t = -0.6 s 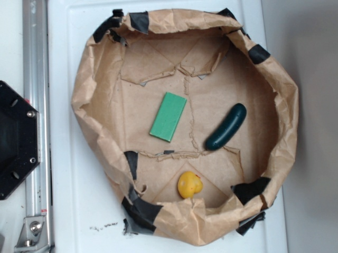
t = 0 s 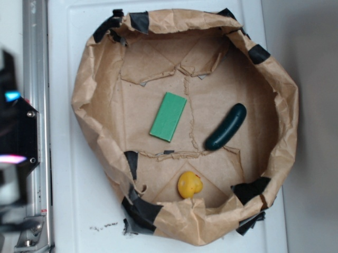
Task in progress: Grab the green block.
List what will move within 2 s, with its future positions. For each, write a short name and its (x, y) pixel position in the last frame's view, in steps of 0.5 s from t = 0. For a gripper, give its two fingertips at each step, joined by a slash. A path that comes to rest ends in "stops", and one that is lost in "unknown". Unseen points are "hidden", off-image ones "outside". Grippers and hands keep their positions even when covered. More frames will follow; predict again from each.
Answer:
green block: (168, 117) (168, 117) (165, 114) (160, 107) (161, 106)
black robot gripper: outside (172, 135)/(142, 95) (185, 143)/(150, 100) (167, 135)/(133, 96) (169, 134)/(136, 96)

